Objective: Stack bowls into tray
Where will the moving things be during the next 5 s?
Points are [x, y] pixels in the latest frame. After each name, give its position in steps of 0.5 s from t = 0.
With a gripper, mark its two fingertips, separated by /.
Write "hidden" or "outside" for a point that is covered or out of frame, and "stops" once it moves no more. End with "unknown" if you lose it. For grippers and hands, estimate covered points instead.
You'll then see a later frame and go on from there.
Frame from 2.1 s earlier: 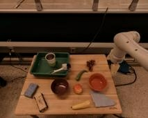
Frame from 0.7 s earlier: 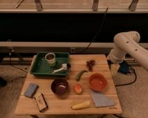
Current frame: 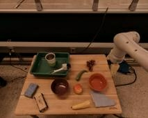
red-orange bowl: [98, 82] [98, 82] [98, 82] [98, 82] [98, 82] [96, 84] [92, 87] [89, 91] [86, 97] [84, 100] [83, 101]
red-orange apple: [78, 89] [78, 89] [78, 89] [78, 89] [78, 89] [78, 89] [77, 89] [76, 90] [73, 91] stops
yellow banana: [81, 105] [81, 105] [81, 105] [81, 105] [81, 105] [81, 105] [81, 105] [82, 106] [82, 108] [80, 111] [79, 112]
gray folded cloth: [102, 100] [102, 100] [102, 100] [102, 100] [102, 100] [102, 101] [103, 102] [103, 104] stops
robot's right gripper: [111, 75]/[106, 62] [107, 73]/[103, 60] [105, 70]/[103, 58] [104, 73]/[103, 61] [104, 75]/[103, 63] [102, 78]/[100, 66] [97, 79]/[95, 67] [96, 84]/[93, 72] [91, 88]/[88, 76] [88, 91]/[83, 78] [88, 86]/[83, 73]

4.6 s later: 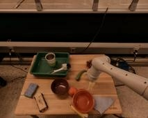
robot's right gripper: [88, 91]/[83, 78] [87, 84]/[83, 71] [87, 77]/[80, 64] [87, 78]/[80, 65] [80, 83]/[71, 70] [75, 85]/[63, 74] [74, 87]/[60, 78] [72, 88]/[57, 82] [72, 87]/[58, 83] [74, 86]/[59, 83] [71, 86]/[64, 85]

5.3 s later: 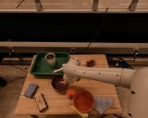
dark purple bowl: [60, 83] [59, 80] [63, 80] [69, 82] [76, 85] [82, 88] [85, 92] [84, 95] [84, 99] [83, 100] [83, 100]
robot's right gripper: [68, 86]/[66, 85] [67, 84]/[66, 84] [70, 82]/[69, 82] [79, 87]/[78, 86] [85, 91]/[84, 91] [91, 94]/[90, 93] [94, 99]/[92, 97] [98, 105]/[86, 97] [99, 107]/[83, 96] [99, 106]/[84, 94] [101, 105]/[86, 93]

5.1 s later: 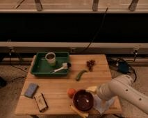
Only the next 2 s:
robot's right gripper: [101, 105]/[86, 93] [100, 105]/[86, 93] [99, 111]/[86, 98] [97, 112]/[85, 98] [93, 110]/[84, 97]

